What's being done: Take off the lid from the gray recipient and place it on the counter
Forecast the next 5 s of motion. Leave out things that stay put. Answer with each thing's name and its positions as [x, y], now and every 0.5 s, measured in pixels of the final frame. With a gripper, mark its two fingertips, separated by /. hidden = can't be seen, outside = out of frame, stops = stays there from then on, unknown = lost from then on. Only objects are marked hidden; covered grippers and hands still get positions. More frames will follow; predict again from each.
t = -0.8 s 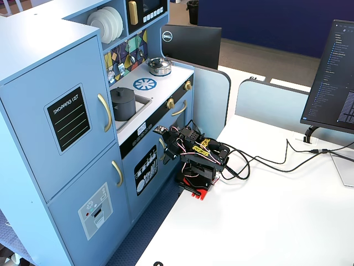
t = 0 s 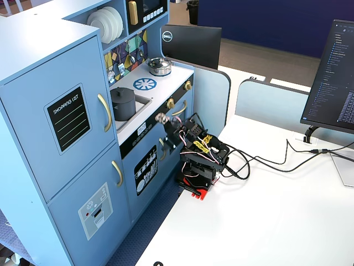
gray pot lid: [122, 95] [122, 95] [122, 95] [122, 95] [122, 95] [122, 95] [122, 95] [126, 88] [130, 81] [144, 78] [157, 78]
black robot gripper: [162, 150]/[164, 149] [145, 121]/[150, 117] [130, 98]/[137, 92] [123, 99]/[133, 92] [118, 98]/[127, 90] [113, 97]/[122, 89] [116, 93]/[120, 90] [121, 86]/[125, 83] [126, 78]/[130, 76] [140, 75]/[144, 74] [153, 76]/[157, 75]

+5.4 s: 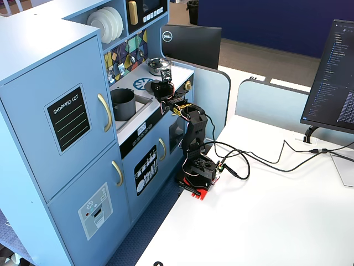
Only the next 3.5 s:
black robot gripper: [152, 85]/[155, 84] [151, 88]/[155, 86] [142, 87]/[157, 84] [143, 81]/[158, 79] [154, 122]/[162, 120] [164, 162]/[166, 161] stops

